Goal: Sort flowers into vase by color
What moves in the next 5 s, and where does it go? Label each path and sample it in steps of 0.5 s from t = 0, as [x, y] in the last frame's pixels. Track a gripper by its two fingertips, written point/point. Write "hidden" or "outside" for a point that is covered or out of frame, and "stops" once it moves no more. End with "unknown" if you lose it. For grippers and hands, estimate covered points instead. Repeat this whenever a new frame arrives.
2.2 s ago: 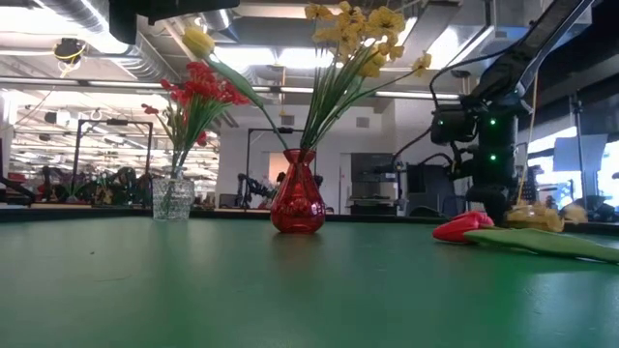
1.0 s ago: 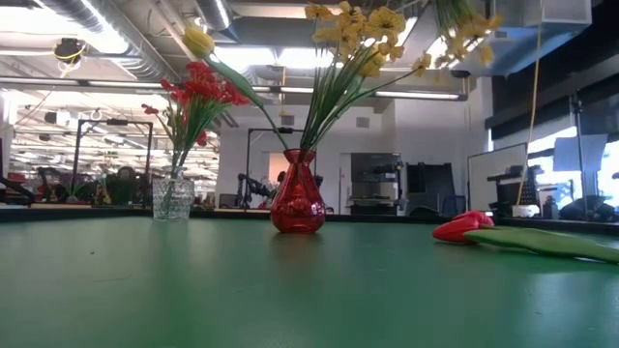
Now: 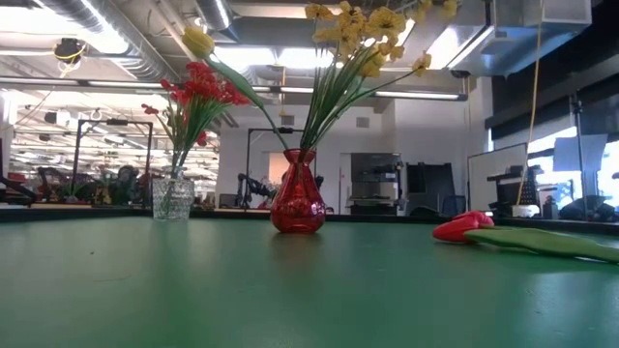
yellow flower bunch: [426, 8] [411, 7] [404, 12] [401, 12] [403, 9] [406, 7] [407, 11] stops

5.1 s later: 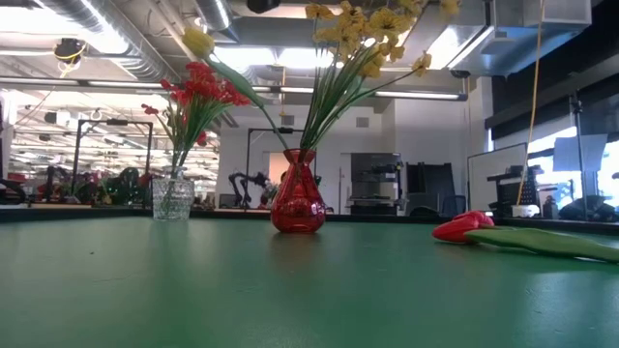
yellow flower bunch: [410, 11] hidden hidden hidden hidden hidden [314, 58] [314, 44] [316, 28] [320, 23] [322, 25]
robot's left gripper: outside outside outside outside outside [301, 24]/[302, 23] [312, 88]/[313, 87] [318, 72]/[319, 71] outside outside outside

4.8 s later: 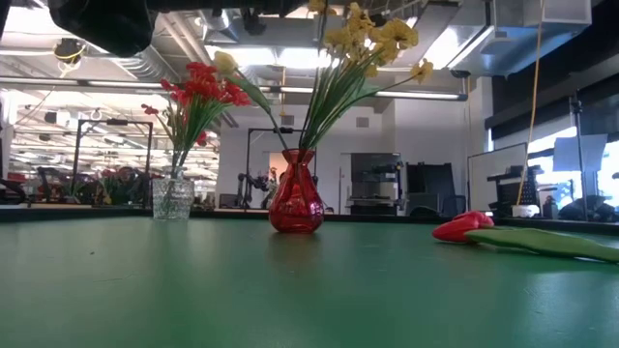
yellow flower bunch: [322, 25] [321, 25] [318, 20] [316, 22] [322, 28] [326, 31] [323, 30] [301, 25] [288, 8] [282, 31] [285, 47]
robot's left gripper: outside outside outside outside outside outside outside outside outside outside [281, 28]/[281, 28]
robot's right gripper: outside outside outside outside outside outside outside outside outside outside outside/[439, 23]

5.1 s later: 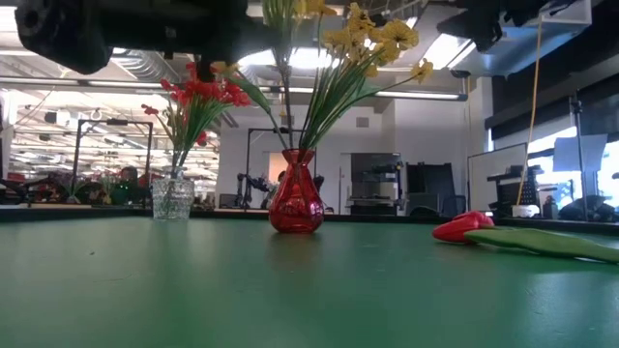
yellow flower bunch: [285, 50] [288, 66] [277, 85] [270, 90] stops
red tulip: [522, 240] [522, 240] [522, 240] [522, 240] [522, 240] [520, 236] [513, 234] [506, 235] [500, 237] [479, 123] hidden
robot's left gripper: [282, 37]/[282, 37] [284, 64]/[287, 61] [271, 70]/[284, 56] [242, 63]/[258, 46] [187, 18]/outside [173, 46]/outside [185, 57]/[185, 13] [185, 57]/[185, 13] [186, 57]/[185, 13] [198, 54]/[201, 10] outside
robot's right gripper: [455, 2]/[439, 28] [455, 14]/[439, 38] [454, 9]/[438, 35] [460, 35]/[446, 59] [481, 95]/[472, 120] [565, 217]/[551, 228] [555, 245]/[541, 250] [540, 222]/[526, 235] [535, 267]/[523, 265] [519, 160]/[516, 162] outside

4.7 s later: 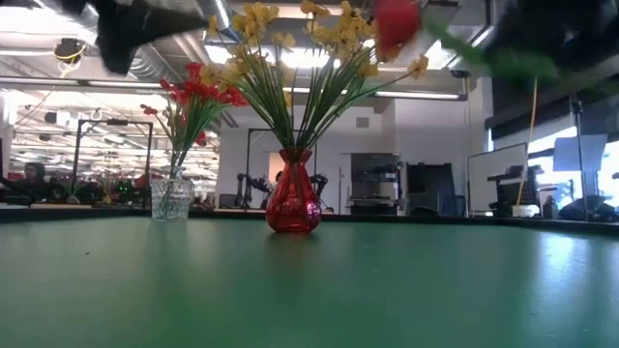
red tulip: [466, 48] hidden hidden hidden hidden hidden hidden hidden [158, 80] [151, 76] [152, 76]
robot's left gripper: [211, 21]/outside outside outside outside outside outside outside [181, 18]/[181, 18] [161, 55]/[161, 55] [155, 30]/[155, 30] [149, 32]/[149, 32]
robot's right gripper: [483, 61]/[482, 62] outside outside outside outside outside outside outside outside outside outside

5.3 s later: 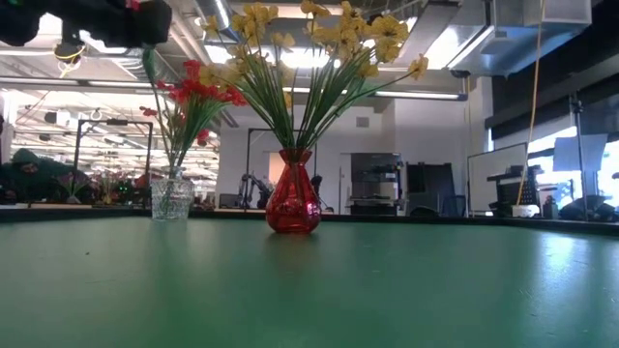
red tulip: [153, 79] [167, 106] [165, 108] [158, 108] stops
robot's left gripper: [154, 44]/[154, 44] [171, 80]/[175, 80] [160, 84]/[179, 87] [137, 69]/[165, 71] [147, 58]/[170, 49] [169, 37]/[166, 6] [219, 32]/[218, 25] [198, 8]/[198, 8] [167, 45]/[167, 45] [163, 73]/[163, 73] [166, 78]/[166, 78]
robot's right gripper: outside outside outside outside outside outside outside/[439, 0] [485, 6]/[482, 11] [494, 41]/[494, 41] [488, 79]/[488, 79] [482, 95]/[481, 95]

